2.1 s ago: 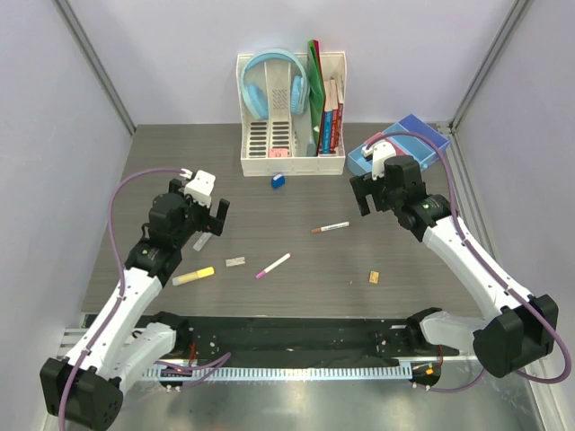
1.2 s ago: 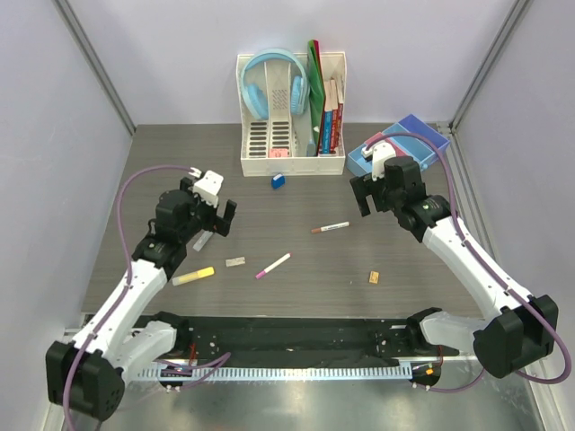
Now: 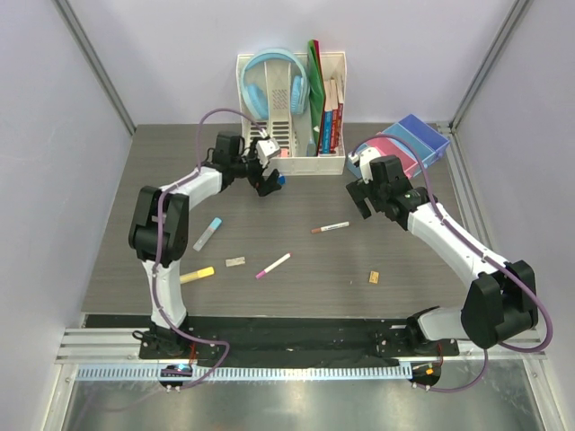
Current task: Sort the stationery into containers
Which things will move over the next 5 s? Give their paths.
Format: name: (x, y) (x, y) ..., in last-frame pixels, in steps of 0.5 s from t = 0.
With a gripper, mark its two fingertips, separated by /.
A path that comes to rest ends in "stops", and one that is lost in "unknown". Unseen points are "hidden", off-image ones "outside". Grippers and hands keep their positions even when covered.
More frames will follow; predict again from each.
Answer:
small blue sharpener: (278, 181) (278, 181) (278, 182) (278, 183) (270, 184) (263, 186) (252, 191) (246, 192) (243, 194) (241, 196) (241, 199)
blue and pink compartment organizer: (398, 149) (398, 149) (398, 149) (398, 150) (398, 153) (398, 157) (398, 160) (400, 164) (397, 170) (388, 176) (374, 184)
robot's left gripper: (270, 164)/(281, 187) (271, 167)/(281, 186) (278, 175)/(282, 184) (281, 181)/(283, 185) (282, 183)/(284, 187) (265, 184)/(268, 188) (250, 189)/(253, 194) (245, 190)/(248, 195) (242, 192)/(245, 197) (240, 194)/(243, 199) (239, 198)/(242, 203)
robot's right gripper: (367, 204)/(395, 188) (369, 202)/(398, 186) (372, 198)/(401, 182) (377, 199)/(406, 183) (386, 175)/(415, 162) (378, 164)/(404, 152) (383, 171)/(405, 162) (380, 183)/(399, 179) (376, 183)/(396, 184) (362, 188)/(381, 191) (335, 195)/(355, 198)

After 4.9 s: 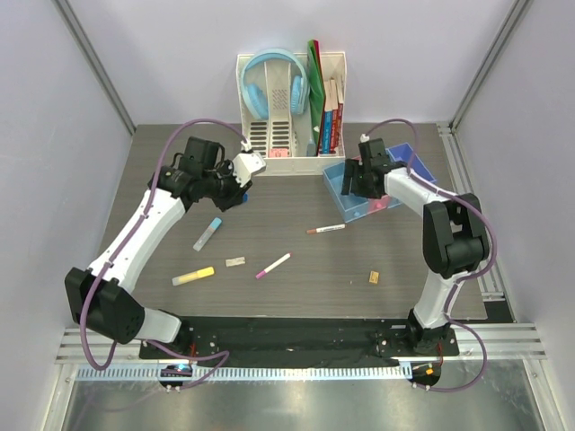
small blue sharpener: (241, 198) (240, 202) (237, 206) (235, 210) (235, 215) (250, 210) (300, 189) (317, 187) (325, 191) (326, 197) (327, 200)
blue and pink compartment organizer: (379, 182) (362, 188) (332, 191) (294, 196) (289, 197) stops
robot's left gripper: (240, 196)/(243, 201) (238, 201)/(241, 206) (236, 204)/(239, 209) (234, 208)/(237, 213) (233, 215)/(236, 220) (247, 210)/(250, 215) (305, 184)/(307, 189) (323, 188)/(325, 192) (327, 187)/(328, 192) (327, 196)/(328, 200) (327, 196)/(329, 202)
robot's right gripper: (343, 193)/(363, 196) (322, 197)/(342, 199) (290, 199)/(308, 200) (254, 207)/(271, 205) (253, 204)/(273, 198) (285, 191)/(308, 177) (348, 210)/(371, 195) (381, 213)/(407, 203) (385, 213)/(411, 204) stops

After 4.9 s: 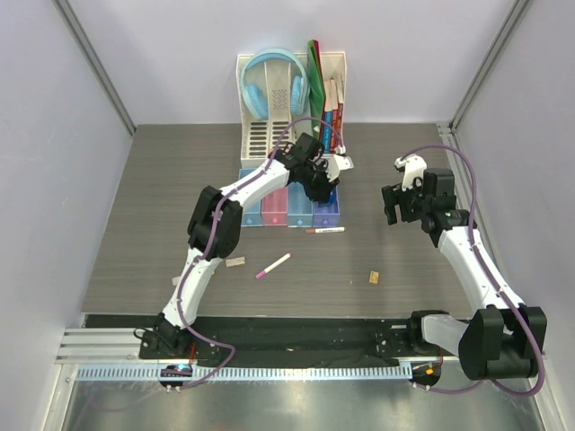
blue highlighter: hidden hidden hidden (208, 234) hidden hidden (208, 234) (208, 234) (209, 234) (217, 211) (247, 187)
robot's left gripper: (327, 197)/(329, 201) (328, 196)/(330, 204) (327, 180)/(332, 193) (287, 196)/(295, 217) (257, 227)/(266, 255) (244, 244)/(252, 273) (211, 223)/(226, 247) (202, 227)/(216, 245) (211, 234)/(211, 235) (213, 214)/(215, 216) (270, 185)/(272, 187)
robot's right gripper: (387, 210)/(413, 201) (387, 209)/(413, 200) (385, 211)/(411, 202) (382, 239)/(402, 223) (374, 271)/(384, 247) (360, 253)/(371, 231) (354, 254)/(365, 232) (349, 251)/(360, 228) (339, 254)/(350, 228) (345, 246)/(358, 220) (357, 238)/(376, 214)

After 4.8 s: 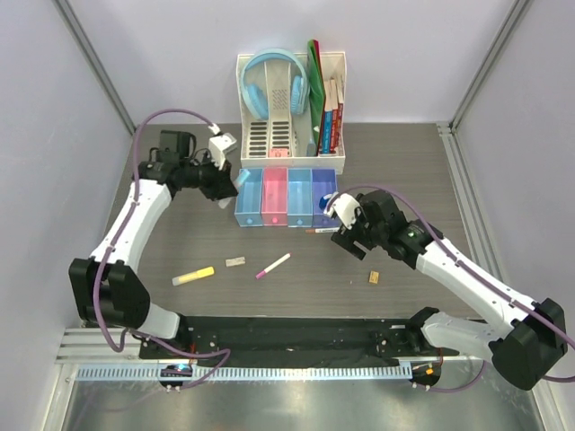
blue highlighter: (234, 189) (269, 183) (298, 180) (299, 188) (301, 197) stops
yellow highlighter: (193, 276) (193, 276) (193, 276) (193, 276) (193, 276) (193, 276) (193, 276) (193, 276) (193, 276) (192, 268) (215, 242)
robot's left gripper: (236, 190)/(238, 192) (301, 173)/(303, 175) (299, 179)/(302, 180) (300, 189)/(303, 190) (297, 194)/(307, 196) (290, 170)/(304, 180) (205, 236)/(216, 265) (197, 270)/(202, 301) (199, 258)/(205, 287) (204, 266)/(205, 268) (221, 233)/(222, 235)
robot's right gripper: (350, 243)/(366, 218) (362, 231)/(383, 208) stops

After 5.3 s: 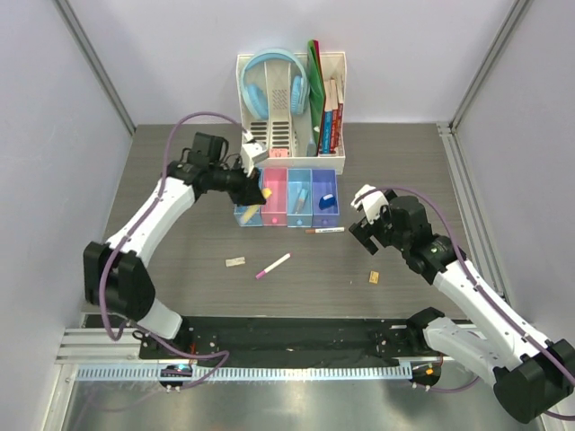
yellow highlighter: (255, 207) (298, 185) (303, 181) (297, 194) (295, 198) stops
robot's left gripper: (264, 198)/(265, 200) (305, 172)/(307, 173) (308, 170)/(310, 170) (305, 171)/(312, 171) (301, 176)/(308, 179) (275, 242)/(280, 249) (267, 265)/(271, 274) (268, 269)/(272, 276) (269, 273)/(269, 273) (269, 270)/(269, 271) (274, 241)/(274, 242)
robot's right gripper: (363, 234)/(386, 211) (366, 230)/(390, 209) (365, 231)/(389, 209) (365, 230)/(389, 208) (364, 233)/(386, 210) (357, 233)/(374, 208) (354, 225)/(372, 200) (357, 219)/(377, 194) (360, 222)/(381, 197) (355, 228)/(376, 202) (344, 223)/(363, 198)

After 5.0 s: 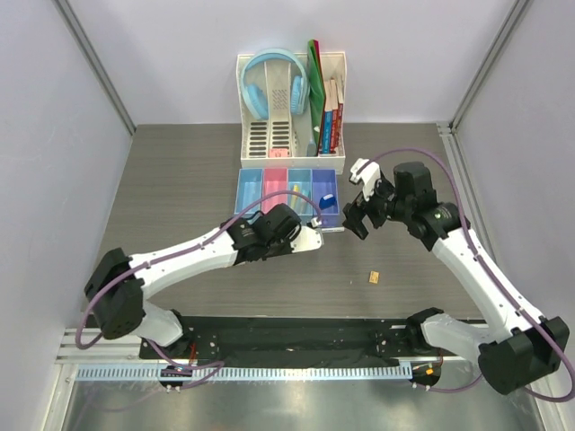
pink-capped white marker: hidden hidden (287, 231) (292, 230) (296, 229) (295, 224) (291, 206) (286, 189) (281, 172) (276, 185) (276, 191)
robot's left gripper: (274, 241)/(274, 242) (271, 234)/(271, 234) (278, 231)/(278, 231) (288, 225)/(288, 225) (291, 224)/(291, 225) (291, 213)/(292, 229) (247, 189)/(263, 212) (225, 213)/(241, 239) (219, 223)/(236, 248) stops
robot's right gripper: (344, 222)/(363, 198) (332, 207)/(343, 189) (323, 212)/(328, 206) (306, 231)/(309, 225) (304, 237)/(306, 234) (304, 239)/(304, 239) (302, 227)/(302, 226) (285, 191)/(287, 190) (281, 174)/(283, 174) (272, 195)/(274, 195) (278, 195)/(282, 194)

